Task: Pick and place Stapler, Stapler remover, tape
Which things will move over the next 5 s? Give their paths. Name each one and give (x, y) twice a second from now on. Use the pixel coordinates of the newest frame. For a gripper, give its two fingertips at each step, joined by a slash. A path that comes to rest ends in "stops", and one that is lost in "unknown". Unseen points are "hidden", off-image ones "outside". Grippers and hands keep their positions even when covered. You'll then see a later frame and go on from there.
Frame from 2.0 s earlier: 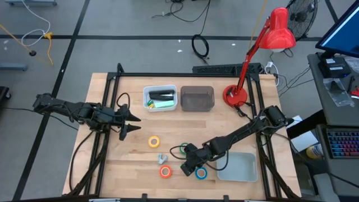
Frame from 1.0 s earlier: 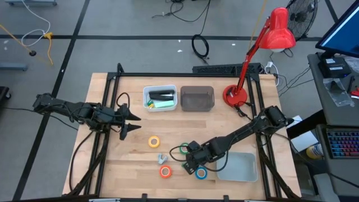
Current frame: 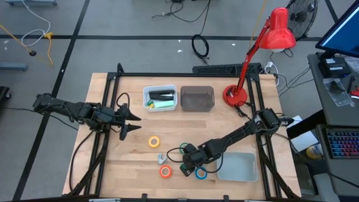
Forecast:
robot's left gripper: (141, 120)/(141, 128) (142, 121)/(142, 128) (142, 121)/(142, 128) (142, 121)/(142, 128) (142, 121)/(142, 128) (142, 121)/(142, 128) (142, 121)/(142, 128) (144, 119)/(144, 126) (154, 107)/(154, 114) (163, 94)/(163, 97) (169, 88)/(169, 91)
robot's right gripper: (186, 168)/(191, 165) (186, 167)/(190, 164) (190, 165)/(195, 162) (188, 166)/(193, 163) (188, 165)/(192, 162) (191, 166)/(195, 164) (192, 164)/(194, 163) (184, 146)/(185, 145) (172, 108)/(174, 107) (169, 94)/(170, 93) (168, 94)/(169, 92)

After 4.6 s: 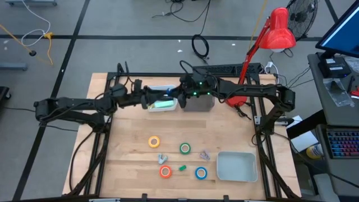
robot's left gripper: (164, 92)/(164, 95) (171, 87)/(171, 90) (172, 90)/(171, 94) (172, 92)/(171, 94) (170, 90)/(170, 91) (167, 82)/(167, 83) (157, 96)/(158, 98) (155, 101)/(156, 103) stops
robot's right gripper: (169, 93)/(170, 92) (168, 93)/(169, 92) (168, 93)/(169, 92) (168, 93)/(169, 92) (168, 95)/(170, 92) (178, 107)/(181, 101) (186, 112)/(188, 106) (185, 111)/(187, 105) (187, 103)/(189, 97) (199, 99)/(201, 94) (213, 100)/(213, 95)

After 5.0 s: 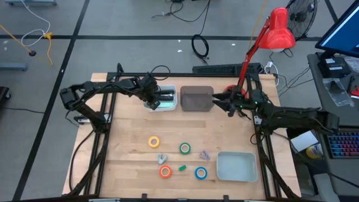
robot's left gripper: (155, 99)/(156, 101) (155, 95)/(159, 99) (165, 97)/(167, 102) (173, 130)/(174, 137) (182, 159)/(184, 167) (180, 167)/(184, 174) (182, 166)/(185, 172) (182, 166)/(185, 172) (181, 167)/(183, 170) (183, 161)/(184, 164) (165, 109)/(167, 111)
robot's right gripper: (213, 100)/(213, 95) (216, 103)/(215, 100) (216, 103)/(215, 100) (215, 107)/(214, 102) (214, 108)/(214, 104) (214, 111)/(213, 106) stops

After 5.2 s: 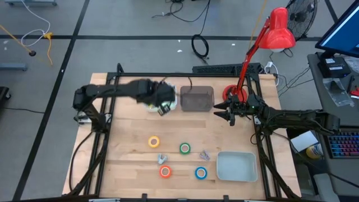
robot's left gripper: (159, 96)/(160, 98) (150, 95)/(152, 97) (152, 100)/(153, 101) (151, 101)/(153, 103) (151, 103)/(153, 105) (150, 103)/(153, 105) (149, 102)/(154, 106) (154, 98)/(158, 102) (149, 100)/(153, 104) (151, 123)/(154, 127) (149, 135)/(151, 141)

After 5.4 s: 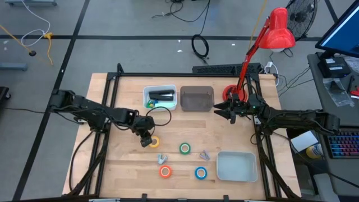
yellow tape roll: (154, 141) (155, 142) (156, 142) (155, 141) (164, 127) (186, 99) (196, 90) (201, 91) (205, 91) stops
robot's left gripper: (150, 134)/(152, 139) (151, 136)/(154, 141) (152, 136)/(155, 140) (152, 137)/(154, 141) (161, 129)/(162, 130) (185, 90)/(186, 91) (196, 86)/(197, 87) (203, 86)/(204, 87) (206, 85)/(206, 86) (206, 86)/(207, 87) (198, 75)/(202, 80)
robot's right gripper: (214, 110)/(213, 106) (214, 110)/(213, 106) (214, 107)/(214, 103) (214, 107)/(214, 103) (216, 102)/(215, 100) (213, 105)/(210, 98) (206, 101)/(206, 94) (207, 98)/(207, 91) (207, 96)/(207, 93) (207, 95)/(207, 94) (207, 92)/(207, 91)

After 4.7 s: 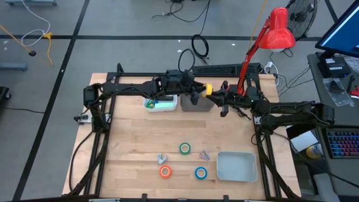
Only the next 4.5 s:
yellow tape roll: (206, 90) (208, 91) (203, 90) (203, 91) (203, 97) (203, 98) stops
robot's left gripper: (205, 83)/(207, 85) (188, 71)/(193, 78) (170, 72)/(175, 78) (168, 78)/(174, 84) (169, 83)/(173, 90) (170, 85)/(174, 92) (170, 86)/(174, 93) (170, 88)/(174, 95) (171, 98)/(175, 105) (172, 112)/(175, 120)
robot's right gripper: (207, 95)/(207, 94) (206, 94)/(206, 94) (202, 95)/(202, 94) (203, 95)/(203, 94) (204, 100)/(204, 99) (204, 101)/(204, 99) (203, 98)/(203, 93) (204, 95)/(204, 89) (219, 101)/(219, 96) (221, 105)/(222, 101)

